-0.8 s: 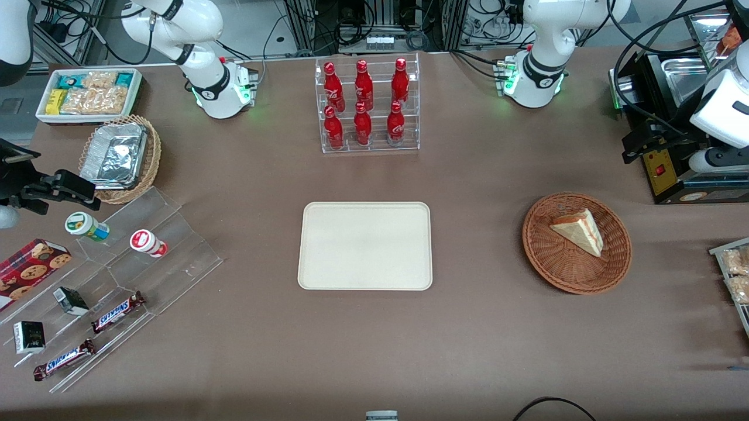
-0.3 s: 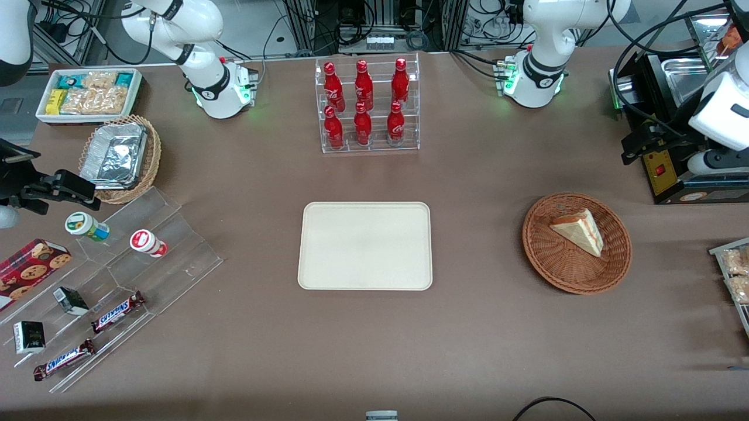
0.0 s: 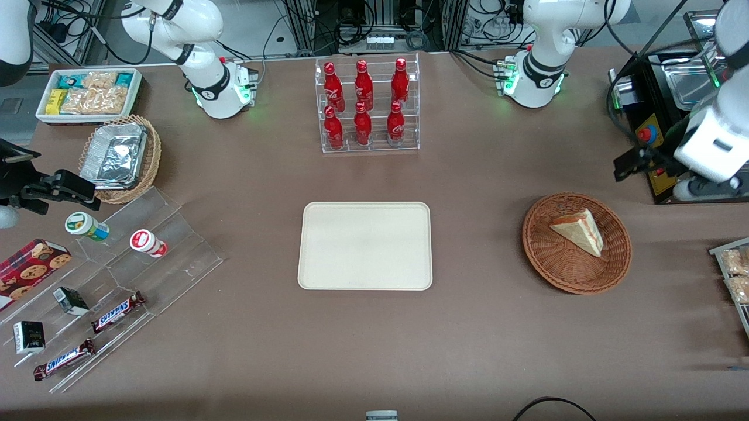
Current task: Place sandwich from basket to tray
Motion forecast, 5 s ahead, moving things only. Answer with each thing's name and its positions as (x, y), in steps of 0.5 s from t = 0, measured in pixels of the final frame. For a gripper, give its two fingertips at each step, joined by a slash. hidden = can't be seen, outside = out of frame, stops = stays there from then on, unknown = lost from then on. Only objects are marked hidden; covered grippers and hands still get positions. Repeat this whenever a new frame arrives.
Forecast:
triangular sandwich: (580, 230) (580, 230) (580, 230) (580, 230) (580, 230) (580, 230) (581, 230) (575, 230) (540, 232) (472, 233) (423, 237)
gripper: (619, 178)/(666, 173) (605, 221)/(643, 211) (587, 235)/(611, 214) (601, 234)/(616, 208) (588, 239)/(602, 212) (584, 242)/(597, 216) (580, 240)/(590, 220) (590, 229)/(595, 221) (539, 230)/(547, 224) (467, 225)/(474, 222) (418, 229)/(425, 228)

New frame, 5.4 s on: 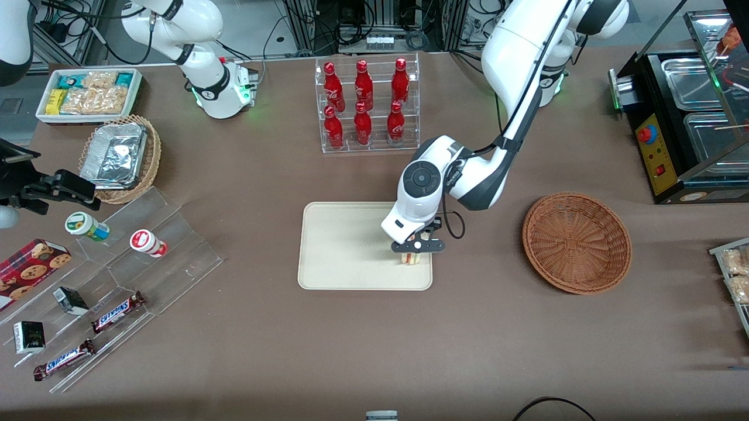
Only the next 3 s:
gripper: (409, 234)/(417, 234) (407, 238)/(416, 238) (402, 238)/(420, 238) (425, 243)/(459, 238) (502, 240)/(542, 235) (581, 227)/(625, 223) (614, 195)/(661, 193)

